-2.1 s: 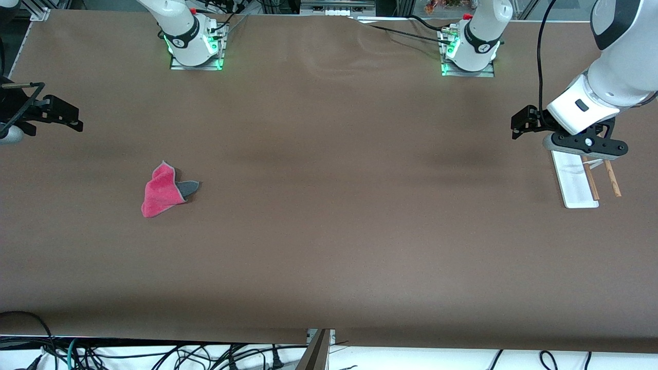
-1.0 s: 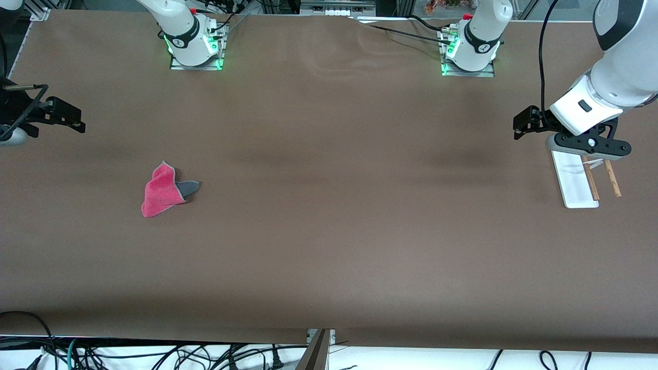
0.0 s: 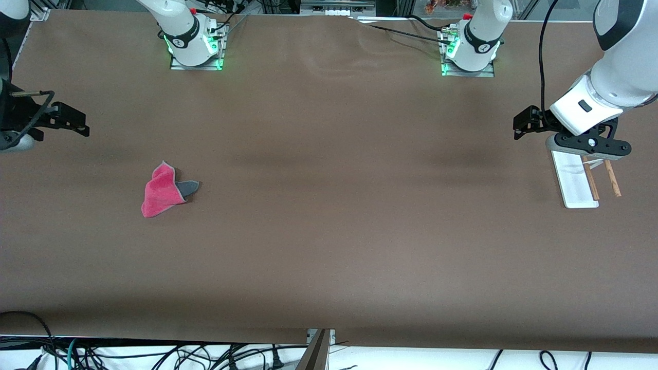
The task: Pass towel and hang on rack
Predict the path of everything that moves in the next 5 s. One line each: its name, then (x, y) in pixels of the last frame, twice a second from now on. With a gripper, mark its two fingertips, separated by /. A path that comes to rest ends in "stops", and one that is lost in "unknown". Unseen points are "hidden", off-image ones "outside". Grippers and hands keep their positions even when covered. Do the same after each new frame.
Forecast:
pink and grey towel: (166, 191) (166, 191) (166, 191) (166, 191) (166, 191) (166, 191) (166, 191) (166, 192) (166, 194) (169, 199) (169, 217)
robot's right gripper: (44, 137)/(86, 133) (61, 147)/(101, 143) (94, 174)/(130, 168) (128, 196)/(160, 189) (152, 206)/(181, 198) (159, 215)/(186, 206) (162, 212)/(189, 203) (161, 209)/(186, 199) (169, 205)/(175, 203) (166, 211)/(167, 211) (144, 214)/(144, 214)

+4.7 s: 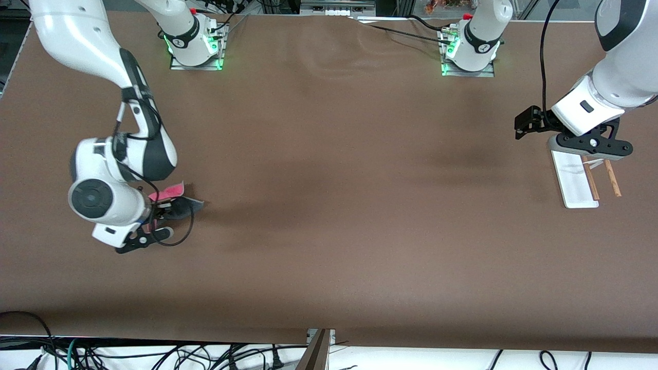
pink and grey towel: (172, 202) (167, 227) (237, 214) (280, 199) (333, 182) (353, 172) (363, 166) (363, 166) (363, 166) (365, 168) (372, 172)
robot's left gripper: (518, 135)/(557, 142) (518, 135)/(557, 142) (507, 141)/(544, 148) (490, 135)/(522, 150) (467, 150)/(487, 176) (437, 169)/(447, 200) (401, 178)/(411, 208) (383, 177)/(392, 206) (372, 177)/(379, 200) (372, 188)/(372, 189) (381, 195)/(381, 196)
robot's right gripper: (156, 215)/(157, 215) (151, 215)/(152, 215) (217, 200)/(218, 200) (279, 182)/(279, 182) (338, 164)/(339, 164) (372, 151)/(373, 151) (378, 145)/(379, 145) stops

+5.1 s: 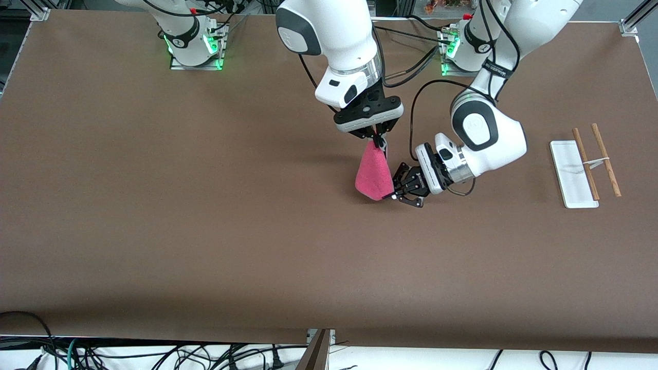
pink and grey towel: (374, 174) (397, 184) (419, 194) (452, 192) (527, 187) (570, 179) (597, 170) (606, 168) (601, 169) (591, 169) (591, 169)
robot's left gripper: (384, 198)/(384, 198) (403, 202)/(403, 203) (432, 197)/(432, 197) (472, 184)/(472, 184) (558, 162)/(559, 162) (630, 140)/(631, 140) outside outside (653, 162)/outside outside (631, 150)/outside
robot's right gripper: (378, 146)/(380, 145) (364, 150)/(389, 143) (317, 175)/(354, 164) (242, 203)/(282, 192) (151, 221)/(194, 212) (80, 184)/(125, 178) (39, 147)/(85, 142) (28, 122)/(75, 117) (36, 118)/(78, 112) (41, 119)/(84, 112) (46, 122)/(89, 114)

